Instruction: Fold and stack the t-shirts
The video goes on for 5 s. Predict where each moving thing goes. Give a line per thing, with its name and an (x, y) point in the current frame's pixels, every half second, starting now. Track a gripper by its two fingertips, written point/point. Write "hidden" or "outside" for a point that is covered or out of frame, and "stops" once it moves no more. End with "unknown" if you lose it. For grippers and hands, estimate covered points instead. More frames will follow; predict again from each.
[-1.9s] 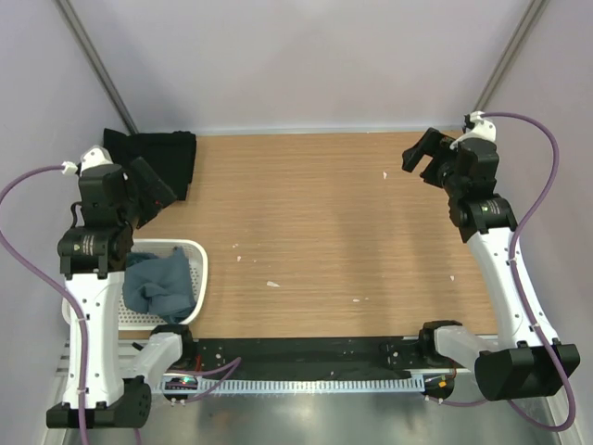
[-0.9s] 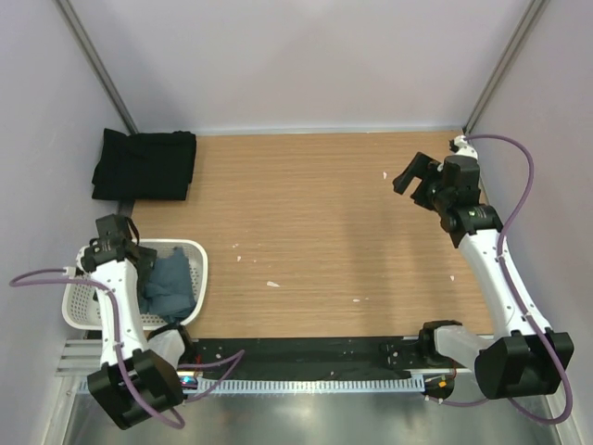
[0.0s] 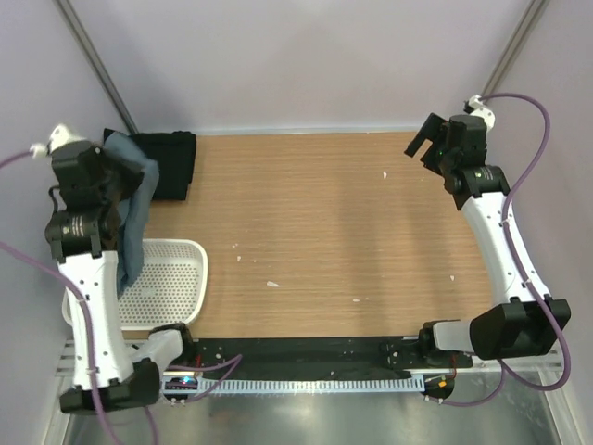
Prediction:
blue-gray t-shirt: (130, 211) (256, 227) (280, 262) (281, 262) (281, 262) (281, 262) (278, 244) (319, 215) (318, 168) (341, 193) (350, 272)
robot's left gripper: (141, 165)/(142, 164) (341, 182)/(342, 182) (314, 201)/(347, 209) (188, 258)/(218, 238) (178, 290)/(197, 264) (185, 271)/(185, 271) (175, 199)/(175, 199) (242, 155)/(242, 155) (206, 85)/(206, 85) (227, 174)/(228, 174) (253, 267)/(256, 266)
robot's right gripper: (412, 145)/(443, 162) (461, 162)/(493, 188) (430, 184)/(464, 202) (335, 231)/(363, 228) (342, 253)/(364, 249) (349, 248)/(360, 246) (368, 230)/(368, 230) (422, 196)/(422, 196) (469, 121)/(469, 121) (484, 158)/(484, 158) (425, 242)/(425, 242)

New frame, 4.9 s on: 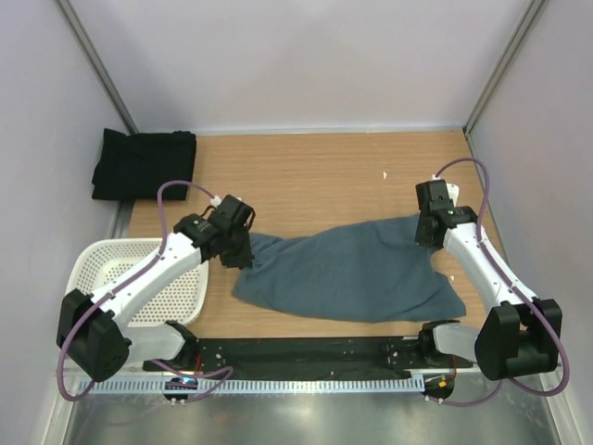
blue-gray t-shirt: (350, 272) (350, 272) (350, 269) (346, 253) (342, 237) (336, 166) (334, 200) (331, 235) stops
robot's left gripper: (250, 264)/(250, 264) (239, 268)/(273, 263) (239, 241)/(268, 231) (245, 240)/(269, 234) (257, 212)/(257, 212) (240, 90)/(240, 90) (275, 231)/(276, 231) (243, 227)/(278, 227) (237, 254)/(267, 246) (227, 263)/(252, 249) (235, 251)/(248, 244)
robot's right gripper: (429, 244)/(429, 244) (425, 251)/(425, 251) (431, 249)/(431, 249) (430, 245)/(430, 245) (431, 218)/(431, 218) (452, 125)/(452, 125) (429, 233)/(431, 234) (412, 212)/(438, 222) (402, 219)/(428, 228) stops

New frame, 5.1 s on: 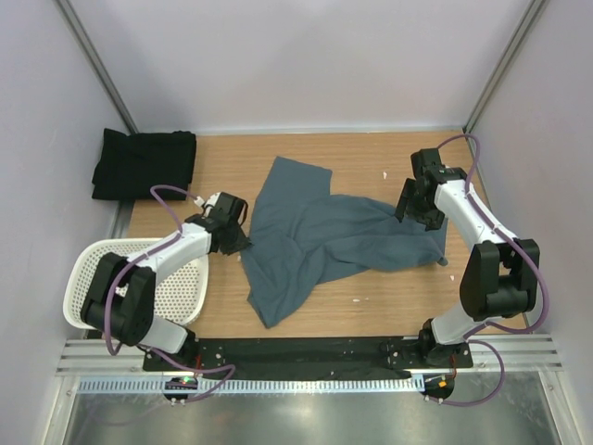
blue-gray t-shirt: (330, 238) (330, 238) (331, 239) (330, 244) (330, 244) (330, 244) (329, 243) (320, 234) (311, 226) (310, 226) (315, 229)
robot's left gripper: (240, 247)/(243, 246) (248, 235)/(248, 235) (296, 280)/(296, 280) (306, 308)/(316, 314) (264, 220)/(293, 215) (243, 205)/(267, 199) (251, 213)/(271, 209) (258, 209)/(259, 209) (233, 206)/(233, 206) (233, 186)/(250, 182) (285, 214)/(302, 215)
robot's right gripper: (402, 221)/(425, 228) (403, 216)/(426, 225) (388, 217)/(410, 228) (396, 217)/(420, 228) (394, 209)/(418, 220) (393, 217)/(416, 226) (396, 221)/(419, 229) (397, 209)/(412, 214) (381, 181)/(399, 186) (389, 205)/(401, 208) (404, 205)/(406, 205)

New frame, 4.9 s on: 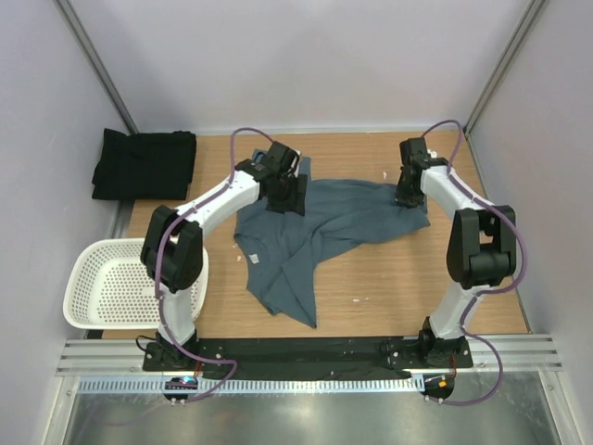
blue-gray t-shirt: (314, 229) (321, 231) (322, 232) (322, 232) (329, 234) (328, 237) (328, 238) (328, 238) (331, 241) (336, 245) (336, 247)
robot's left gripper: (286, 212)/(303, 213) (279, 239)/(295, 238) (304, 248)/(317, 250) (309, 253)/(309, 253) (329, 275)/(329, 275) (320, 309)/(321, 309) (318, 314)/(318, 314) (314, 311)/(315, 311) (310, 310)/(310, 310) (297, 263)/(319, 275) (269, 198)/(290, 195)
robot's right gripper: (403, 205)/(405, 206) (409, 227)/(416, 229) (405, 211)/(419, 216) (394, 208)/(407, 213) (378, 202)/(389, 206) (380, 200)/(398, 207) (364, 226)/(381, 232) (377, 232)/(377, 232) (416, 278)/(416, 278) (402, 253)/(426, 266) (389, 210)/(409, 219)

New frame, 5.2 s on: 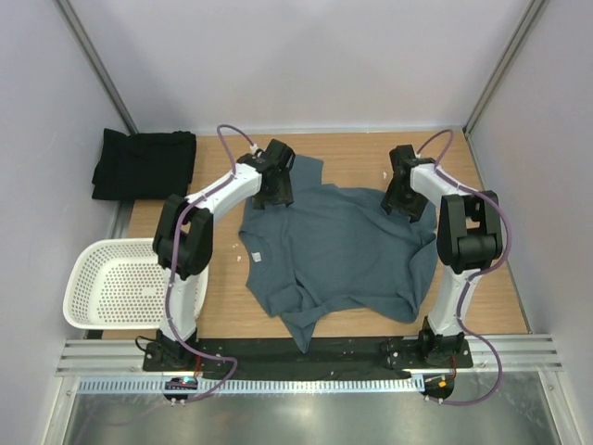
blue-gray t-shirt: (336, 248) (336, 247) (335, 243) (330, 237) (327, 235) (323, 233) (322, 233) (323, 233) (323, 233) (327, 233) (329, 234)
robot's left gripper: (266, 208)/(286, 205) (259, 212)/(276, 207) (256, 211)/(272, 205) (252, 201)/(267, 195) (248, 188)/(264, 182) (276, 186)/(297, 181) (274, 233)/(291, 228) (281, 244)/(296, 240) (276, 246)/(291, 243) stops
robot's right gripper: (390, 214)/(410, 222) (390, 197)/(408, 205) (398, 185)/(416, 190) (394, 175)/(412, 181) (397, 171)/(418, 178) (374, 221)/(397, 227) (368, 261)/(384, 265) (380, 269)/(396, 273) (407, 263)/(419, 269) (433, 270)/(441, 277) (414, 235)/(424, 244)

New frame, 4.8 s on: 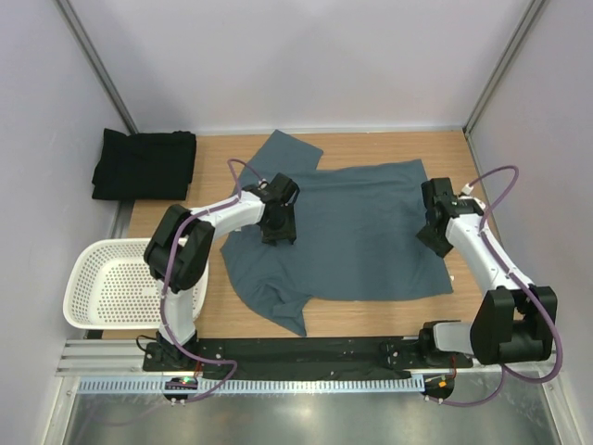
robot's left gripper: (277, 244)/(291, 242) (277, 238)/(292, 236) (276, 240)/(292, 238) (272, 239)/(288, 237) (260, 245)/(277, 243) (281, 292)/(295, 293) (261, 312)/(278, 313) (261, 314)/(273, 311) (271, 311)/(275, 309) (271, 313)/(274, 311) (251, 326)/(254, 325)
robot's right gripper: (428, 245)/(438, 253) (408, 254)/(420, 263) (415, 261)/(426, 272) (423, 240)/(440, 254) (399, 193)/(420, 207) (347, 213)/(368, 220) (318, 237)/(339, 239) (332, 258)/(349, 260) (333, 257)/(350, 259) (335, 258)/(352, 260) (338, 258)/(355, 259)

